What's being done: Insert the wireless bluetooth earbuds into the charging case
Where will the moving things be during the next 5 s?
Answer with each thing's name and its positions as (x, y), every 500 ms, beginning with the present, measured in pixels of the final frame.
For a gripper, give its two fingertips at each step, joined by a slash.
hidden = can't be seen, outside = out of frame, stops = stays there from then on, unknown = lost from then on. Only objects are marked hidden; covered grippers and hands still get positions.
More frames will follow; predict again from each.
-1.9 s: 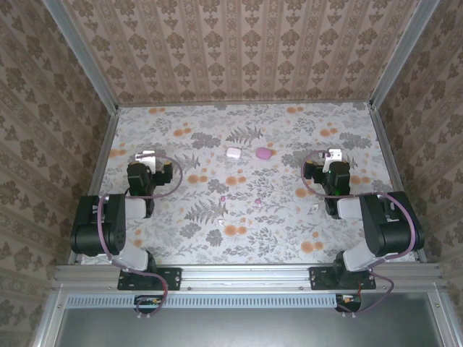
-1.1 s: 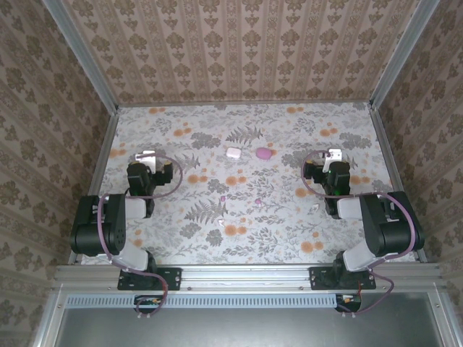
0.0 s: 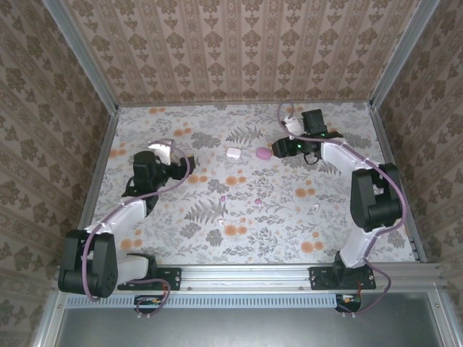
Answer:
pink charging case: (263, 153) (263, 153) (263, 153) (262, 155) (260, 156) (260, 155) (252, 162) (248, 165) (248, 163) (249, 159) (253, 150)
robot's left gripper: (172, 153)/(191, 156) (175, 158)/(194, 162) (173, 158)/(193, 164) (173, 158)/(192, 164) (172, 160)/(192, 166) (172, 161)/(192, 167) (178, 160)/(194, 162) (230, 156)/(241, 154) (245, 156)/(252, 155) (246, 157)/(250, 156) (249, 148)/(252, 146)
robot's right gripper: (273, 149)/(284, 145) (261, 162)/(269, 152) (269, 163)/(273, 152) (266, 164)/(269, 155) (262, 166)/(266, 155) (261, 162)/(265, 154) (258, 170)/(260, 163) (247, 171)/(249, 162) (247, 168)/(250, 160) (248, 164)/(251, 155) (265, 156)/(274, 143)

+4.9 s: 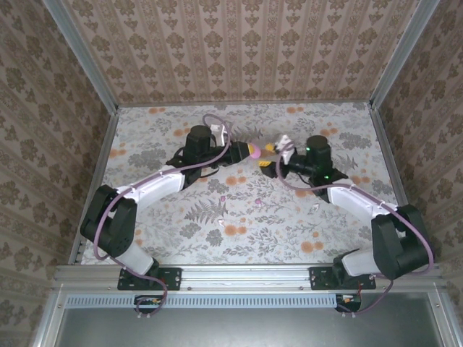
pink charging case: (253, 151) (254, 145) (254, 142) (253, 141) (253, 140) (253, 141) (254, 140) (253, 145) (252, 150) stops
robot's left gripper: (249, 151)/(252, 150) (249, 144)/(251, 142) (250, 144)/(251, 142) (249, 142)/(251, 140) (249, 142)/(251, 140) (249, 142)/(251, 140) (249, 141)/(252, 138) (229, 141)/(238, 149) (241, 151)/(245, 165) (244, 147)/(247, 161) (247, 148)/(250, 161)
robot's right gripper: (257, 162)/(265, 148) (257, 157)/(264, 142) (252, 154)/(258, 139) (253, 150)/(259, 135) (253, 149)/(259, 135) (252, 149)/(257, 134) (253, 146)/(257, 136) (255, 149)/(257, 140) (256, 154)/(256, 146) stops

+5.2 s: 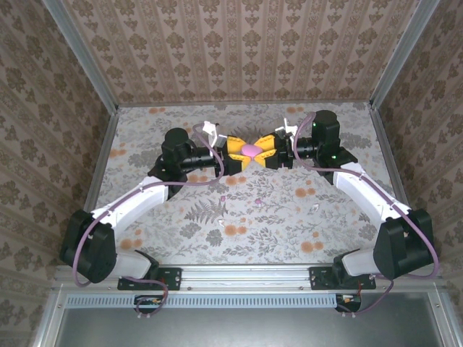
robot's right gripper: (255, 157)/(254, 148) (255, 157)/(254, 148) (254, 157)/(253, 148) (254, 157)/(253, 148) (253, 158)/(253, 145) (254, 155)/(256, 140) (257, 156)/(261, 140) (256, 152)/(261, 136) (255, 147)/(261, 132) (256, 137)/(265, 122) (277, 124)/(289, 117)

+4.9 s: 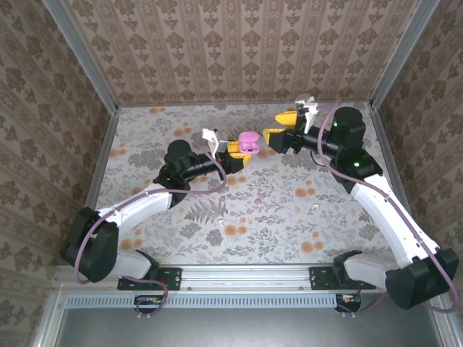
pink charging case: (249, 143) (239, 141) (233, 143) stops
pink earbud: (258, 202) (258, 202) (258, 202) (258, 202) (258, 202) (259, 201) (260, 201) (263, 202) (266, 202) stops
robot's left gripper: (247, 148)/(250, 155) (237, 146)/(241, 153) (228, 149)/(233, 156) stops
robot's right gripper: (265, 130)/(276, 118) (282, 156)/(288, 158) (256, 187)/(263, 188) (256, 198)/(263, 197) (253, 201)/(261, 200) (256, 201)/(263, 200) (256, 202)/(263, 200) (263, 199)/(268, 199) (266, 196)/(274, 196) (267, 197)/(276, 199) (265, 200)/(273, 202)

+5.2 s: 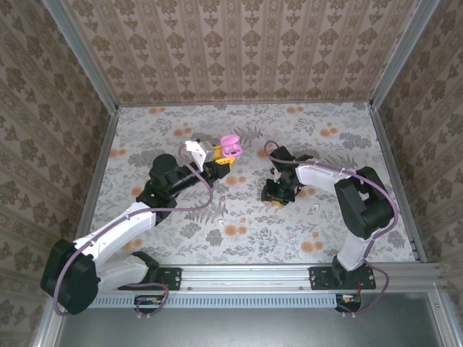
robot's right gripper: (264, 202)/(272, 203) (261, 202)/(269, 203) (265, 199)/(273, 199) (265, 198)/(274, 199) (265, 198)/(274, 201) (265, 197)/(273, 200) (262, 192)/(270, 194) (266, 192)/(274, 194) (265, 196)/(272, 199) stops

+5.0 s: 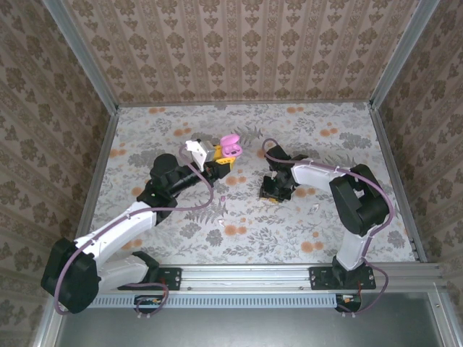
pink charging case: (231, 145) (231, 145) (233, 146) (235, 147) (239, 149) (245, 151) (247, 154) stops
robot's left gripper: (228, 151)/(233, 158) (228, 151)/(233, 158) (230, 151)/(235, 158) (230, 151)/(236, 158) (237, 154)/(241, 160) (243, 157)/(246, 164) stops
robot's right gripper: (263, 198)/(270, 200) (263, 198)/(269, 199) (264, 196)/(269, 197) (266, 190)/(271, 190) (263, 159)/(268, 157) (256, 158)/(261, 156) (254, 158)/(258, 155) (251, 159)/(256, 156) (250, 160)/(257, 156) stops

